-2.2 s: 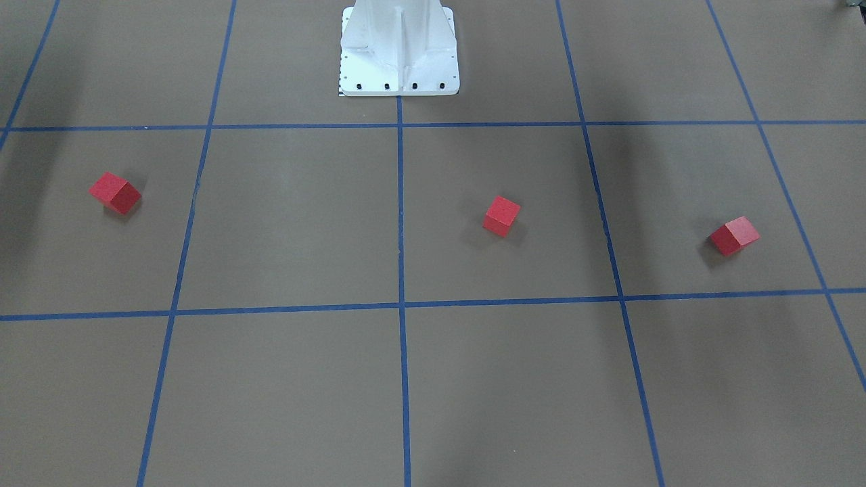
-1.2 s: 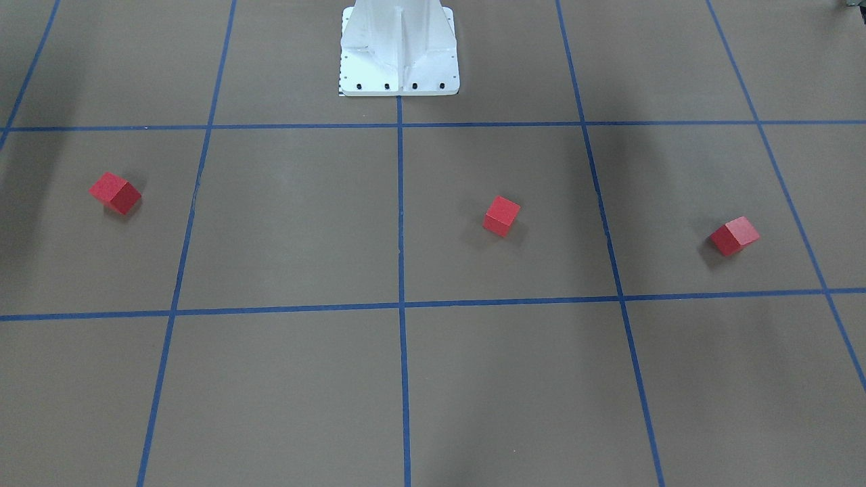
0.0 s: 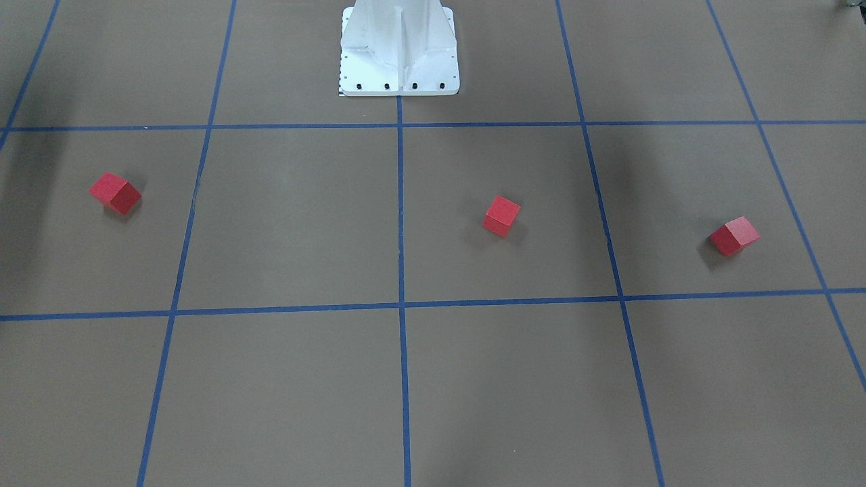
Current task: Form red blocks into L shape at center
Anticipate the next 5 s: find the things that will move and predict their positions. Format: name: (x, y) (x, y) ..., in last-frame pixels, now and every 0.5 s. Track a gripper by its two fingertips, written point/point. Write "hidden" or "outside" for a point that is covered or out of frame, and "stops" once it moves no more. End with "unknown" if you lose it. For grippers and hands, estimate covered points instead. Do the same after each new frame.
red cube: (115, 193) (115, 193) (115, 193) (115, 193) (115, 193) (119, 193) (122, 193) (192, 208) (288, 224) (367, 227) (402, 229)
robot's right gripper: outside outside (64, 202)/(16, 194) (115, 203)/(74, 191) (125, 200)/(83, 187) (132, 197)/(93, 185) (132, 197)/(108, 190) (191, 206)/(163, 206) (313, 221)/(284, 225) (392, 225)/(363, 228) (421, 227)/(394, 229)

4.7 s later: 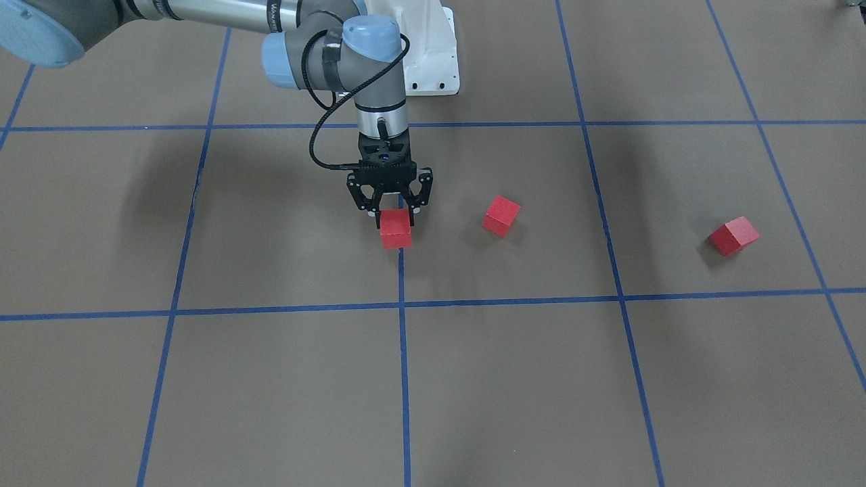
robot's left gripper: outside outside outside outside outside outside (865, 252)/(807, 225) (681, 260)/(635, 233) (595, 248)/(550, 224) (540, 221)/(496, 201) (526, 221)/(485, 201)
robot's right gripper: (409, 226)/(381, 228) (420, 228)/(393, 229) (416, 225)/(389, 226) (415, 225)/(389, 226) (418, 224)/(386, 225) (419, 218)/(371, 219) (318, 218)/(260, 217) (101, 252)/(28, 262) outside outside outside

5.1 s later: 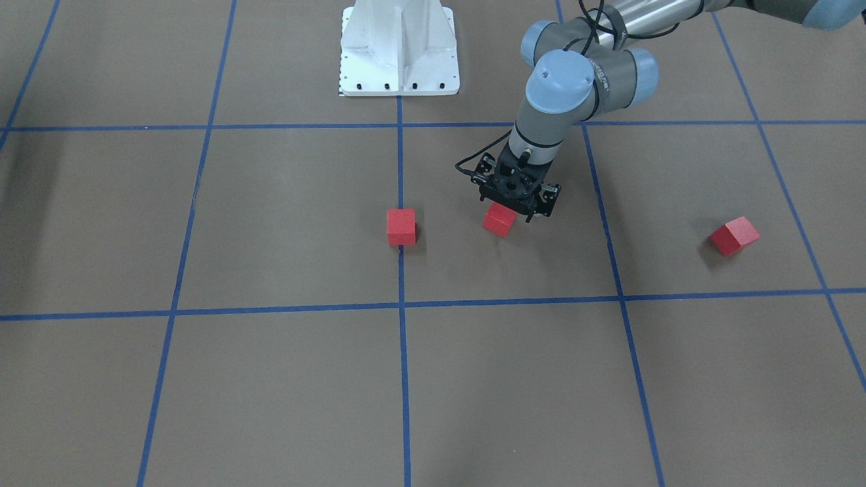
red cube: (501, 215) (501, 215) (500, 216) (490, 220) (472, 227) hidden hidden (400, 254) stops
robot's left gripper: (526, 221)/(484, 202) (518, 225)/(478, 205) (512, 225)/(481, 210) (510, 223)/(485, 212) (499, 219)/(475, 208) (462, 250)/(435, 241) (429, 265)/(400, 261) (410, 256)/(382, 255) stops

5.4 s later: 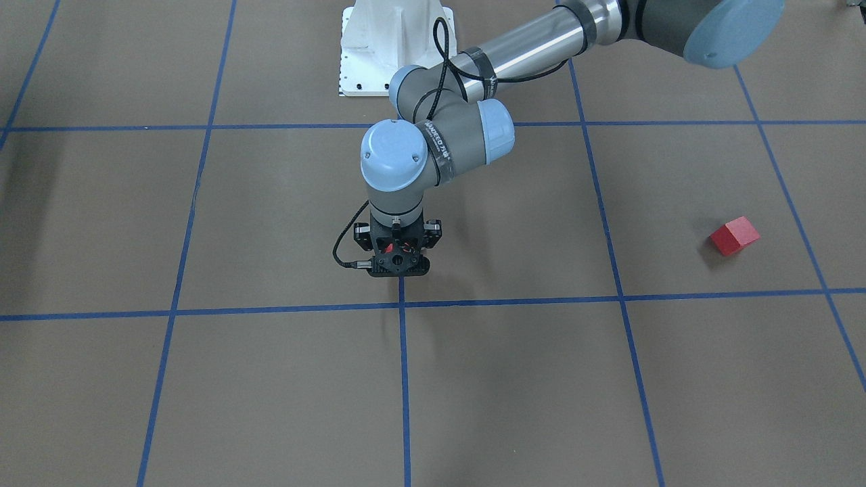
robot's left gripper: (413, 255)/(385, 255) (415, 255)/(387, 256) (415, 255)/(388, 256) (415, 254)/(387, 255) (414, 254)/(387, 255) (415, 254)/(387, 255) (417, 257)/(389, 258) (420, 257)/(387, 258) (428, 258)/(379, 259) (482, 266)/(431, 258) (648, 272)/(598, 253)

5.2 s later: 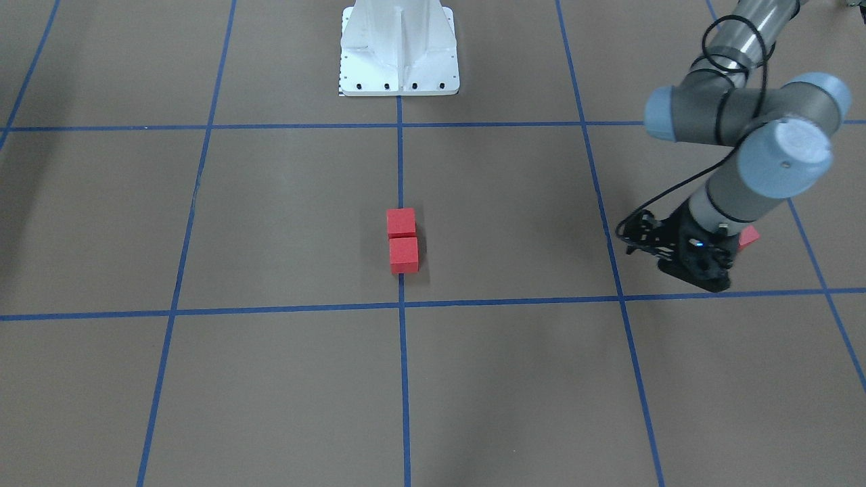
red cube: (733, 235) (733, 235) (733, 235) (733, 235) (733, 235) (733, 235) (728, 238) (722, 240) (701, 248) (640, 263) (558, 252)
robot's left gripper: (722, 273)/(673, 249) (792, 255)/(750, 222) (795, 240)/(757, 207) (776, 255)/(740, 220) (762, 255)/(729, 219) (758, 251)/(726, 215) (752, 250)/(723, 215) (741, 247)/(723, 225) (720, 265)/(701, 242) (641, 282)/(626, 256) (531, 263)/(522, 236)

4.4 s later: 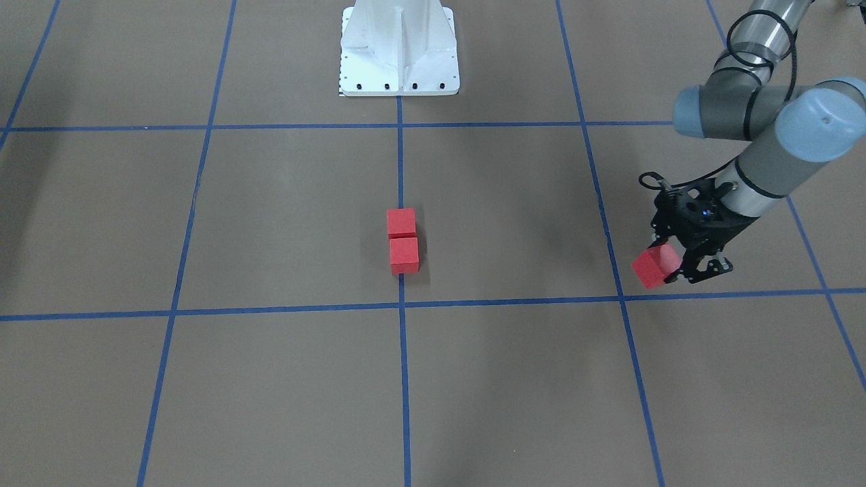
red cube: (656, 265) (574, 254) (492, 243) (446, 245) (437, 252) stops
robot's left gripper: (668, 281)/(651, 255) (546, 267)/(537, 240) (478, 253)/(472, 227) (445, 262)/(441, 236) (439, 270)/(438, 243) stops

